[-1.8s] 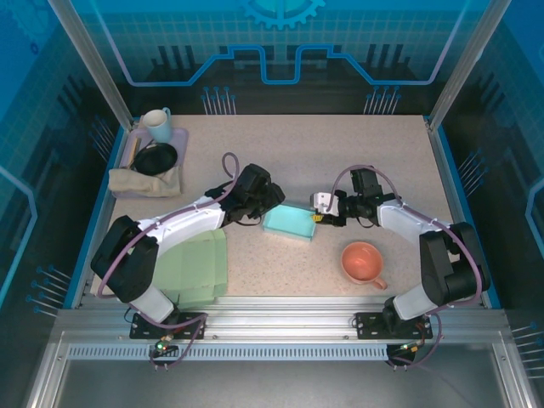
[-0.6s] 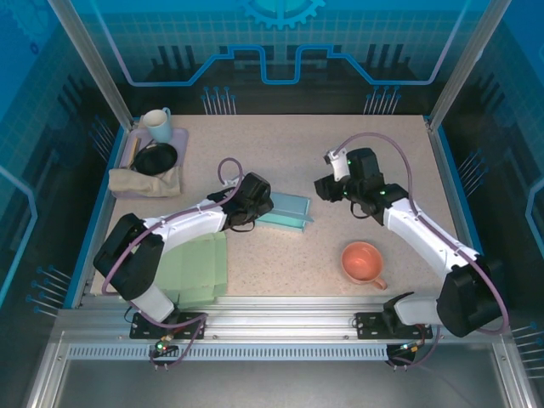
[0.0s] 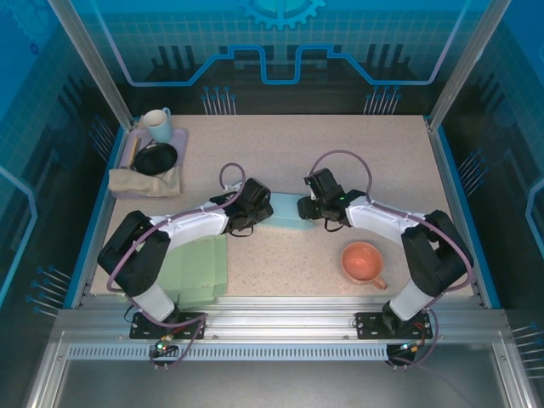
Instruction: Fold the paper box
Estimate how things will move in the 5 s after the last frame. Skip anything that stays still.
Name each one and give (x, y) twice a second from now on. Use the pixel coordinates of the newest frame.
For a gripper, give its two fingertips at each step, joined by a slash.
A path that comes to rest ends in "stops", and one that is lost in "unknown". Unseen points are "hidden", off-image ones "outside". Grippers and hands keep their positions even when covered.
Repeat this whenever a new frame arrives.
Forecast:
robot's left gripper: (247, 218)/(264, 209) (234, 219)/(259, 209) (242, 220)/(268, 208) (247, 220)/(273, 206) (248, 222)/(273, 208) (250, 225)/(274, 209) (250, 229)/(273, 211) (248, 228)/(272, 209) (249, 233)/(272, 213) stops

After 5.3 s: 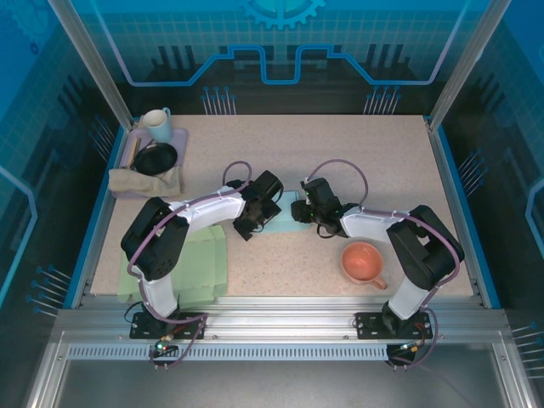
robot's left gripper: (250, 232)/(269, 215) (248, 230)/(269, 214) (246, 223)/(270, 211) (238, 215)/(265, 206) (237, 202)/(264, 193) (242, 206)/(269, 197) (247, 210)/(274, 202) stops
robot's right gripper: (296, 208)/(307, 207) (296, 208)/(308, 207) (297, 209)/(309, 207) (297, 209)/(309, 207) (297, 208)/(308, 207) (297, 208)/(308, 207) (297, 208)/(308, 206) (297, 208)/(308, 206) (300, 213)/(312, 211) (293, 224)/(304, 223) (289, 227)/(300, 226)

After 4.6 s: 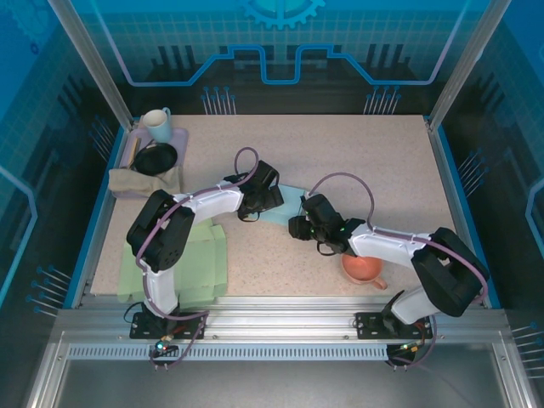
robot's left gripper: (250, 210)/(274, 201) (250, 210)/(274, 201) (250, 210)/(274, 201) (250, 210)/(274, 200) (251, 209)/(274, 200) (251, 209)/(274, 200) (250, 209)/(274, 200) (251, 208)/(275, 199) (253, 206)/(276, 197) (258, 205)/(279, 195) (260, 203)/(280, 194)
robot's right gripper: (293, 224)/(304, 223) (288, 226)/(300, 226) (289, 225)/(298, 225) (288, 225)/(298, 225) (289, 222)/(301, 222) (288, 222)/(298, 222) (289, 222)/(298, 221) (291, 221)/(299, 220) (294, 220)/(303, 218) (298, 218)/(307, 217) (302, 208)/(311, 207)

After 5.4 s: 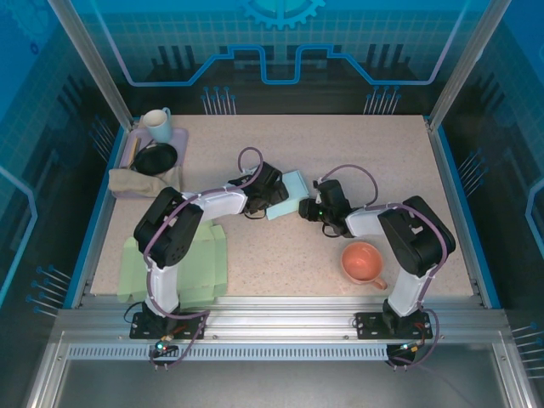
light blue paper box: (283, 196) (283, 196) (280, 196) (279, 197) (280, 200) (282, 200) (288, 202) (290, 205) stops
robot's left gripper: (260, 205)/(280, 196) (261, 206)/(282, 197) (265, 216)/(288, 208) (267, 220)/(293, 214) (254, 178)/(277, 175) (268, 179)/(289, 178) (281, 188)/(302, 189) (277, 189)/(299, 187) (258, 208)/(280, 203) (266, 219)/(289, 215) (273, 225)/(295, 220)
robot's right gripper: (302, 206)/(310, 207) (302, 204)/(308, 205) (302, 202)/(308, 205) (309, 204)/(313, 206) (311, 191)/(311, 191) (310, 195)/(310, 195) (311, 194)/(311, 194) (315, 194)/(315, 194) (318, 207)/(318, 207) (309, 231)/(309, 231) (303, 230)/(303, 230)

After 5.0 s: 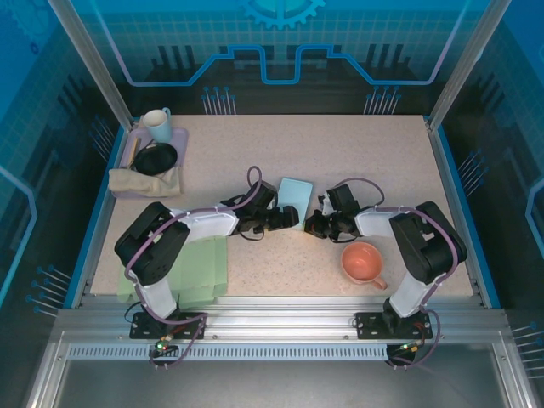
light blue paper box: (293, 203) (289, 203) (290, 203) (296, 200) (322, 184) (331, 176) (333, 171) stops
green paper box blank: (176, 263) (176, 263) (176, 263) (176, 263) (176, 263) (176, 263) (176, 263) (176, 263) (176, 263) (176, 262) (193, 245)
robot's left gripper: (273, 225)/(295, 220) (255, 210)/(278, 201) (256, 225)/(279, 217) (269, 221)/(288, 213) (299, 190)/(318, 185) (312, 168)/(332, 166) (302, 166)/(327, 165) (240, 175)/(269, 170) (201, 235)/(230, 228) (208, 235)/(224, 230) (235, 210)/(235, 210)
robot's right gripper: (303, 230)/(303, 230) (296, 231)/(296, 231) (308, 187)/(318, 187) (303, 184)/(312, 184) (338, 175)/(346, 177) (350, 170)/(359, 174) (357, 156)/(367, 161) (338, 168)/(354, 168) (346, 178)/(364, 176) (343, 181)/(361, 179) (341, 183)/(359, 180)

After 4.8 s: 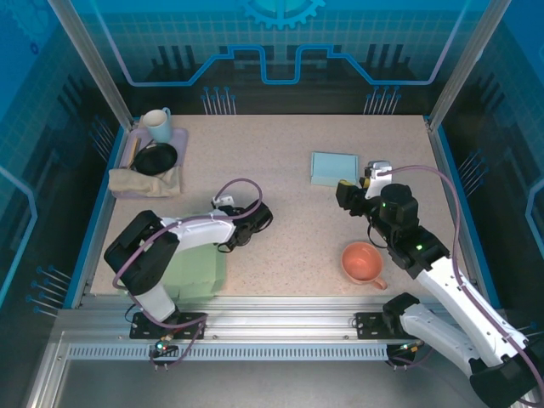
green paper box blank: (177, 261) (216, 221) (237, 196) (237, 195) (236, 194) (235, 196) (243, 199) (268, 200) (290, 223) stops
robot's left gripper: (221, 226)/(221, 226) (256, 179)/(256, 179) (262, 159)/(262, 159) (258, 158)/(258, 158) (255, 156)/(256, 156) (250, 155)/(250, 155) (233, 161)/(250, 151) (200, 183)/(227, 180) (227, 185)/(246, 189) (243, 171)/(255, 167) (253, 189)/(264, 183)
robot's right gripper: (342, 182)/(361, 180) (340, 183)/(358, 181) (293, 197)/(307, 191) (267, 207)/(280, 199) (260, 204)/(272, 197) (271, 200)/(277, 196) (281, 189)/(281, 189) (303, 177)/(303, 177) (309, 186)/(309, 186) stops

